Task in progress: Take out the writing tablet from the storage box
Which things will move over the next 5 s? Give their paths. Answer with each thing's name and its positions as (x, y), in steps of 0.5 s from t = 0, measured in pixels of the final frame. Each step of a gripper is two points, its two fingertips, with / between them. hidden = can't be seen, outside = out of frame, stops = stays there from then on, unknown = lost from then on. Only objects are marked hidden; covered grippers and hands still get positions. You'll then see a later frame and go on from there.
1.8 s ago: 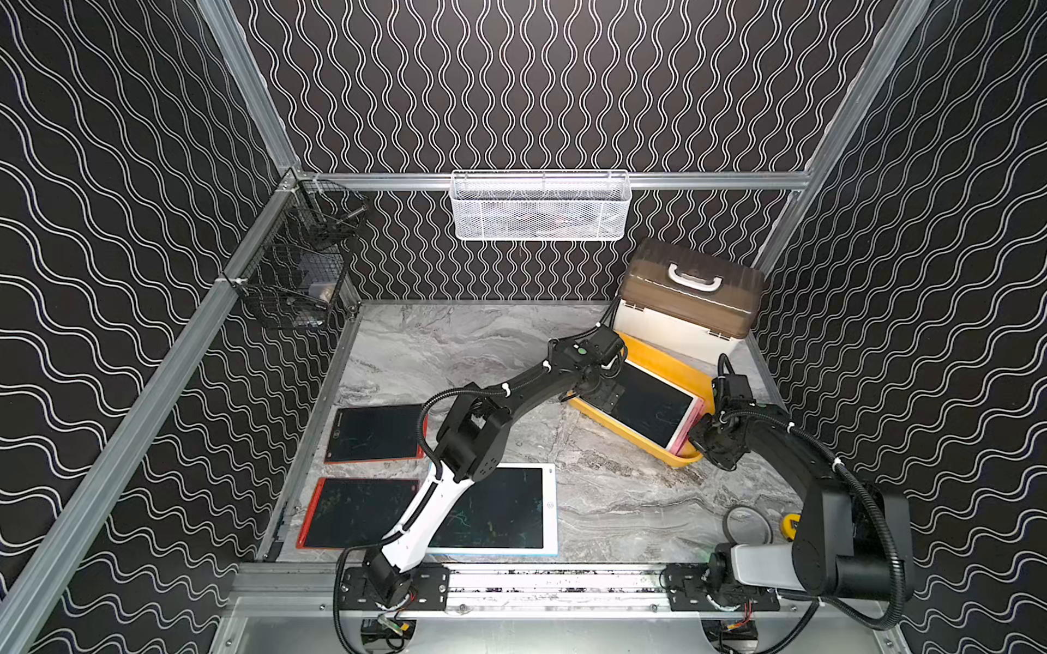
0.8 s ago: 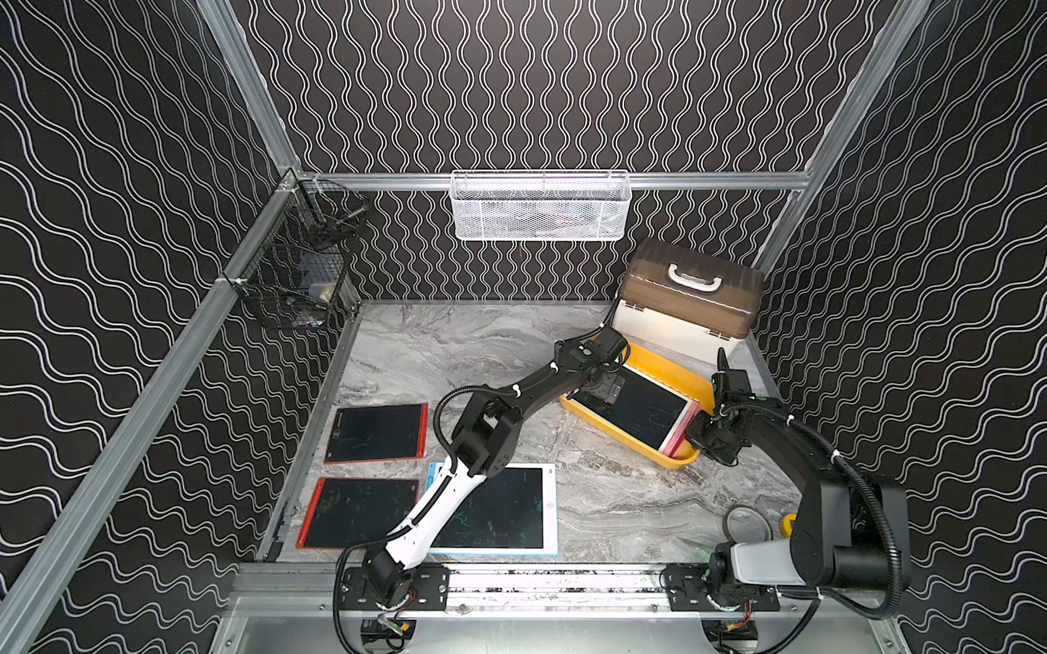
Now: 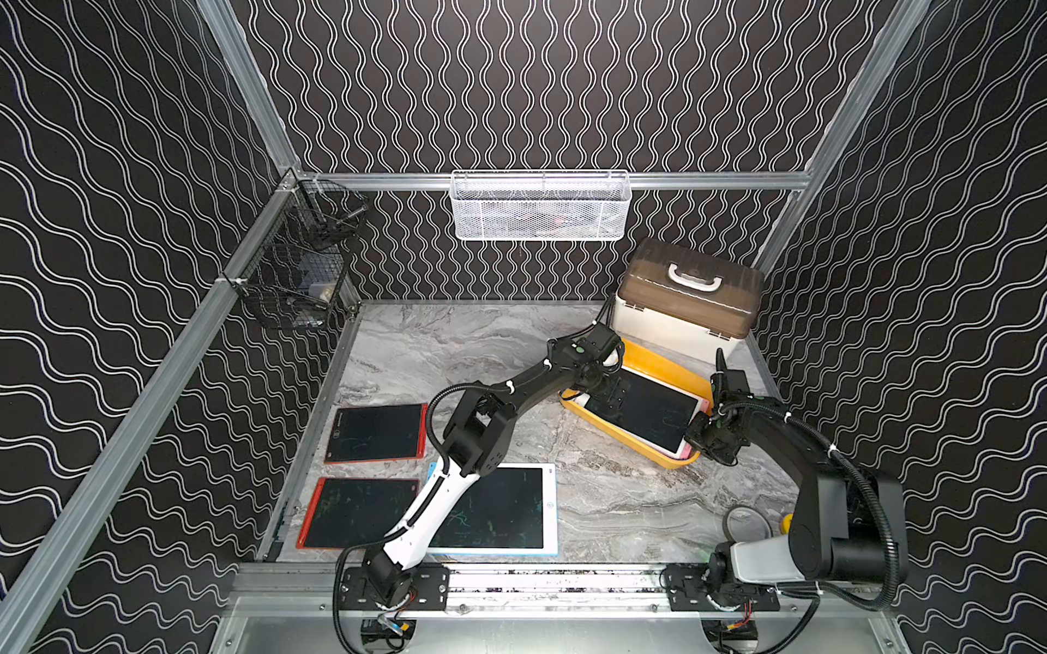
white writing tablet with pink edge: (641, 409) (641, 409) (644, 409) (647, 408) (649, 407) (657, 395) (663, 394) (643, 379) (599, 333) (567, 312) (564, 313)
robot's left gripper: (593, 388)/(625, 402) (586, 374)/(618, 389) (585, 384)/(616, 400) (596, 387)/(628, 397) (598, 384)/(630, 393) (621, 378)/(646, 384) (630, 380)/(641, 382) (616, 362)/(617, 362) (560, 320)/(561, 319) (518, 307)/(518, 306) (514, 311)/(515, 310)
robot's right gripper: (695, 448)/(699, 450) (695, 448)/(699, 450) (695, 448)/(699, 450) (701, 452)/(704, 454) (702, 453)/(706, 456) (701, 454)/(705, 456) (701, 454)/(705, 456) (701, 441)/(714, 450) (684, 360)/(710, 386) (633, 330)/(639, 349) (623, 329)/(624, 339)

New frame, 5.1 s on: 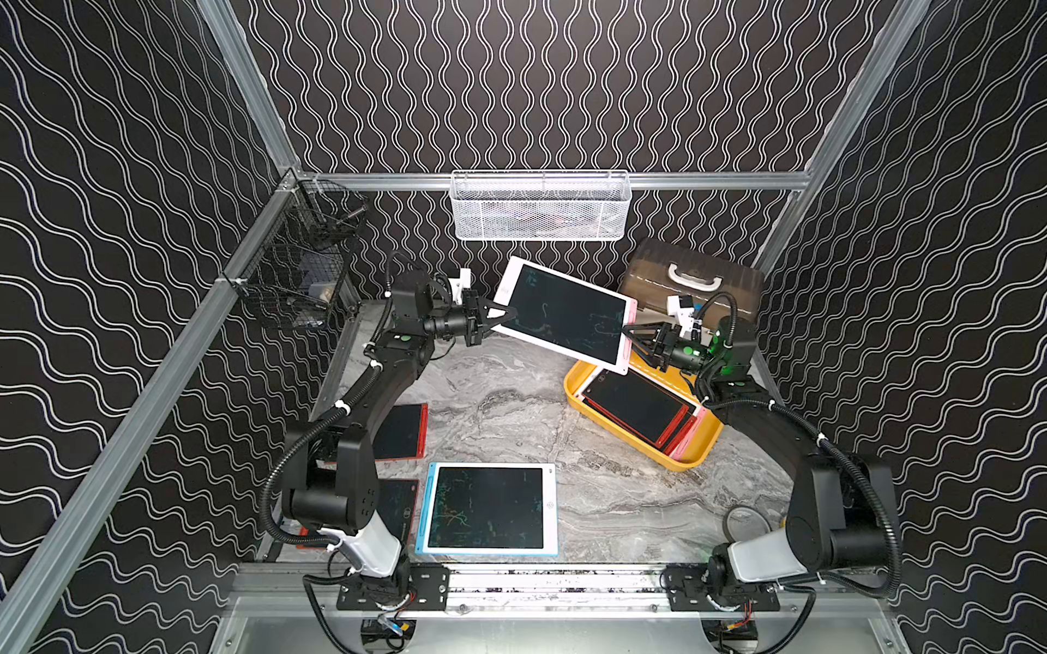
white writing tablet with pink edge: (564, 314) (566, 312) (566, 324) (558, 354) (524, 390) (498, 409) (491, 413) stops
robot's left gripper: (515, 313)/(515, 312) (515, 313)/(515, 312) (502, 331)/(512, 317) (456, 328)/(489, 313) (423, 378)/(465, 367) (429, 391)/(473, 384) (429, 393)/(473, 387) (429, 393)/(474, 387) (434, 392)/(477, 386) (486, 356)/(526, 354) (571, 356)/(609, 367)
robot's right gripper: (623, 328)/(624, 336) (624, 329)/(624, 333) (624, 334)/(623, 336) (623, 349)/(623, 351) (563, 381)/(564, 382) (539, 406)/(541, 407) (536, 407)/(538, 409) (536, 408)/(547, 416) (542, 397)/(560, 406) (593, 359)/(622, 371) (682, 414)/(717, 438)

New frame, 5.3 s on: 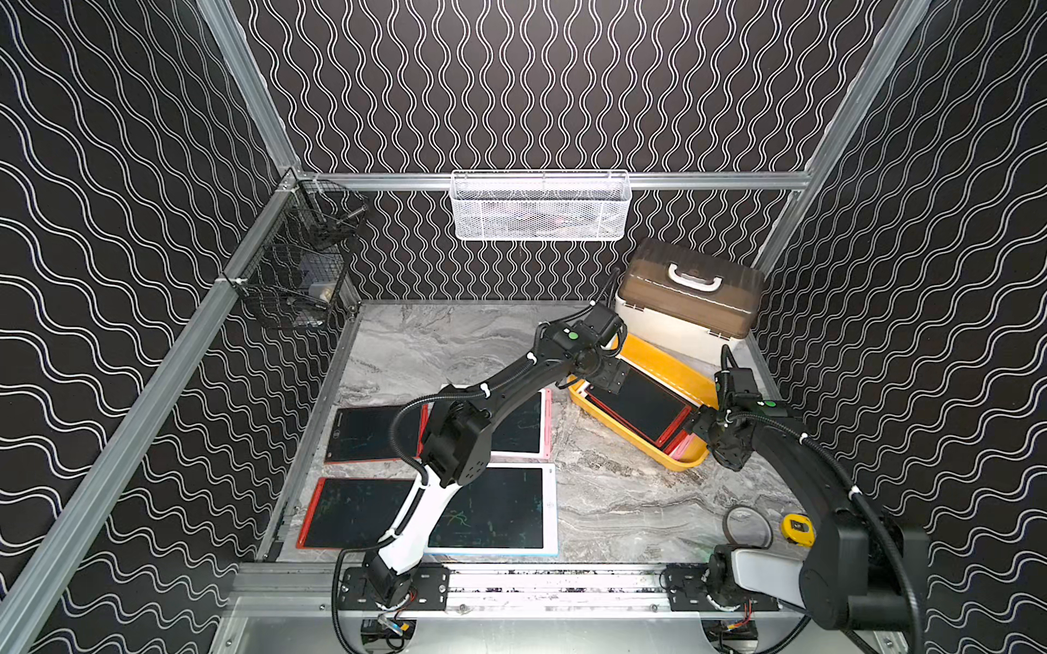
red writing tablet: (638, 404) (641, 405) (635, 413) (632, 419) (635, 420) (644, 425) (652, 425) (659, 421) (664, 418) (639, 384) (603, 340)
red writing tablet: (643, 409) (646, 410) (640, 418) (637, 424) (636, 425) (636, 427) (638, 430) (635, 428) (635, 428) (645, 422) (658, 413)
robot's left gripper: (584, 366)/(620, 380) (581, 378)/(615, 396) (576, 380)/(608, 398) (579, 385)/(611, 403) (589, 393)/(621, 408) (606, 409)/(639, 418) (615, 407)/(650, 413) (634, 409)/(666, 411) (638, 403)/(651, 405) (636, 390)/(637, 390) (577, 337)/(579, 337)
robot's right gripper: (693, 431)/(724, 456) (698, 457)/(704, 462) (690, 462)/(695, 466) (687, 475)/(691, 478) (688, 476)/(692, 479) (688, 477)/(693, 480) (691, 479)/(696, 482) (691, 472)/(696, 476) (694, 468)/(699, 472) (704, 464)/(709, 468) (710, 430)/(731, 447)

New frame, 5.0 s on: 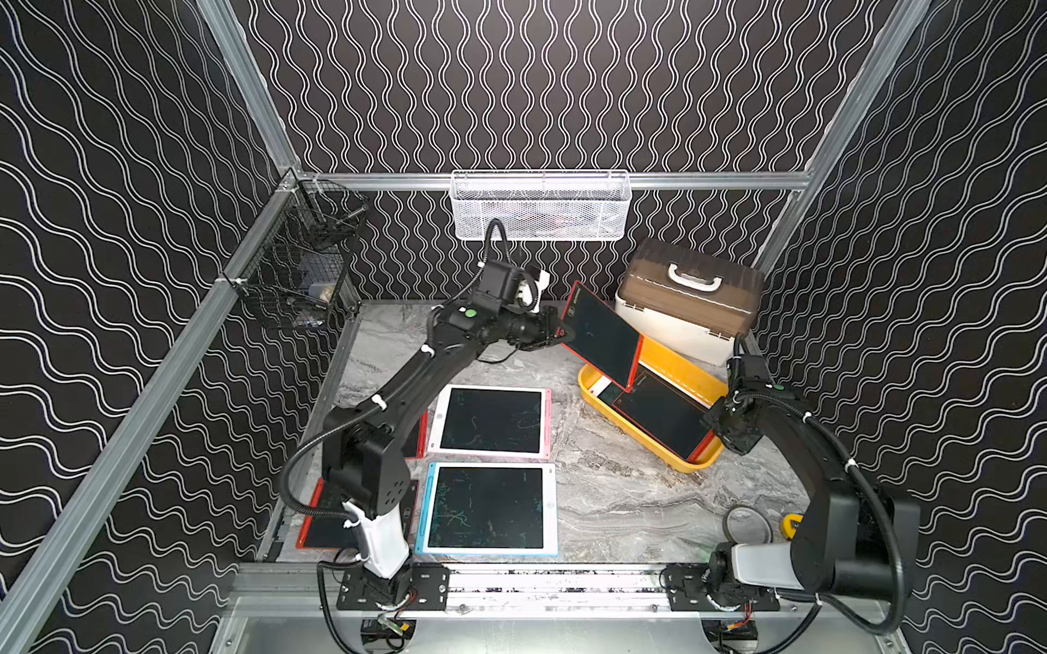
red writing tablet: (600, 337) (573, 330) (576, 326) (579, 321) (581, 322) (572, 327) (546, 330) (485, 346) (445, 352) (407, 365) (402, 373)
robot's left gripper: (573, 335)/(575, 335) (537, 330)/(538, 329) (536, 327)/(537, 326) (539, 325)/(539, 324) (537, 326)/(541, 319) (501, 316)/(528, 301) (434, 352)/(477, 346) (413, 376)/(459, 370) (403, 385)/(451, 377) (396, 393)/(445, 386) (399, 416)/(448, 409)
robot's right gripper: (711, 425)/(733, 443) (668, 361)/(684, 381) (628, 336)/(630, 345) (624, 336)/(624, 340) (624, 335)/(624, 336) (623, 334)/(623, 335) (577, 327)/(578, 329) (510, 342)/(511, 343) (469, 348)/(470, 349) (433, 367)/(434, 368) (428, 375)/(428, 376)

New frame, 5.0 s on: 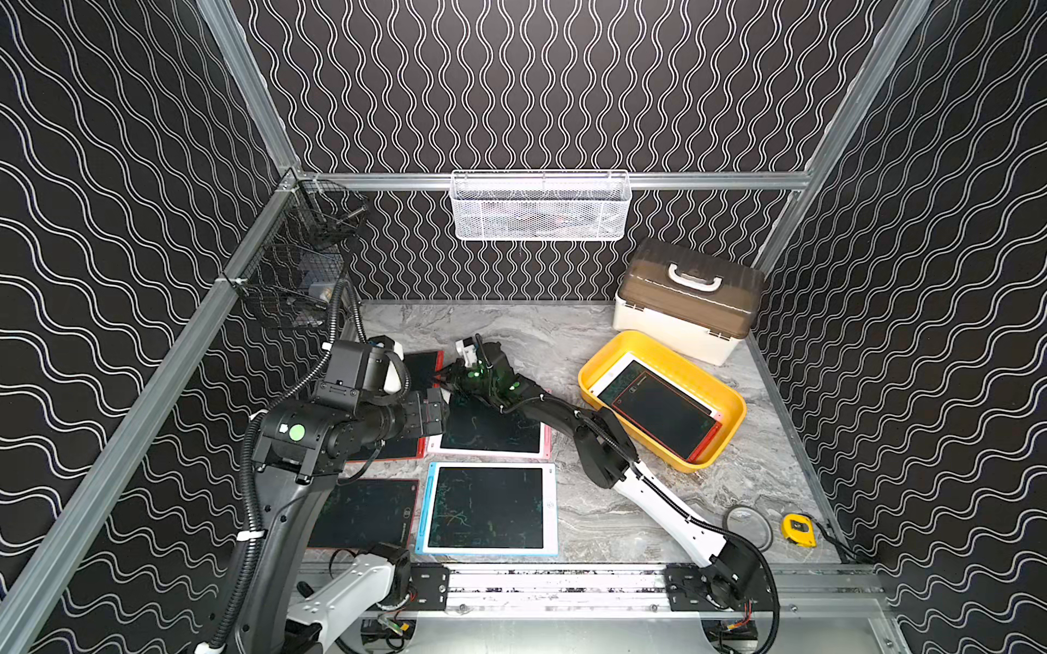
robot's left gripper: (399, 416)/(448, 409) (403, 438)/(450, 430) (401, 434)/(449, 426) (401, 423)/(449, 417) (408, 408)/(457, 405) (408, 400)/(457, 397) (420, 388)/(466, 385) (438, 366)/(479, 366) (429, 358)/(465, 363) (420, 365)/(454, 370) (410, 367)/(444, 368)
robot's right gripper: (428, 375)/(428, 376) (430, 367)/(432, 369) (429, 362)/(438, 371) (426, 358)/(439, 369) (424, 350)/(444, 366) (435, 351)/(460, 365) (490, 332)/(520, 343) (555, 308)/(590, 315) (587, 332)/(625, 336) (585, 324)/(622, 330) (580, 321)/(616, 327)

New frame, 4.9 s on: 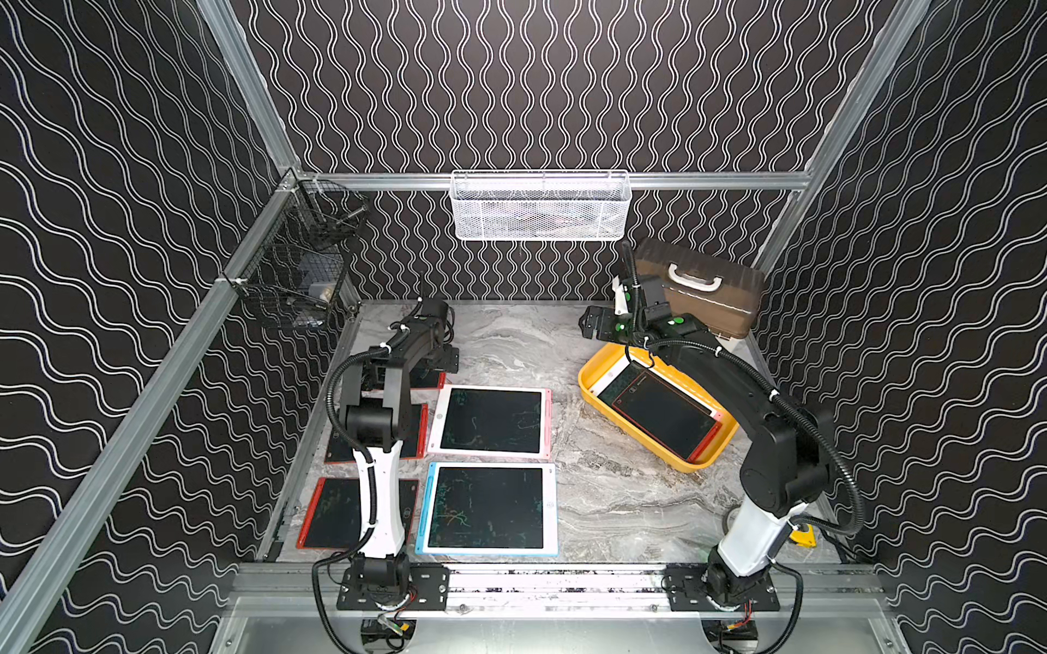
red writing tablet: (659, 410) (659, 410) (659, 410) (659, 410) (662, 412) (666, 414) (666, 415) (670, 419) (675, 425) (682, 425) (685, 425)
yellow storage box: (661, 401) (661, 401) (661, 401) (661, 401) (662, 401) (663, 401) (663, 402) (665, 404) (670, 414) (675, 417) (679, 417)
robot's left gripper: (412, 367)/(447, 369) (401, 370)/(437, 369) (426, 335)/(462, 333) (561, 339)/(596, 347) (625, 385)/(659, 403) (612, 389)/(643, 409) (617, 391)/(648, 408) (631, 402)/(663, 419) (641, 413)/(675, 424) (652, 412)/(685, 417) (661, 407)/(692, 406)
robot's right gripper: (581, 321)/(617, 327) (580, 324)/(615, 330) (598, 323)/(636, 332) (673, 371)/(714, 393) (706, 428)/(742, 457) (703, 445)/(725, 464) (703, 461)/(711, 468) (704, 464)/(709, 468) (715, 479)/(719, 482) (719, 484)/(724, 487) (722, 485)/(727, 489)

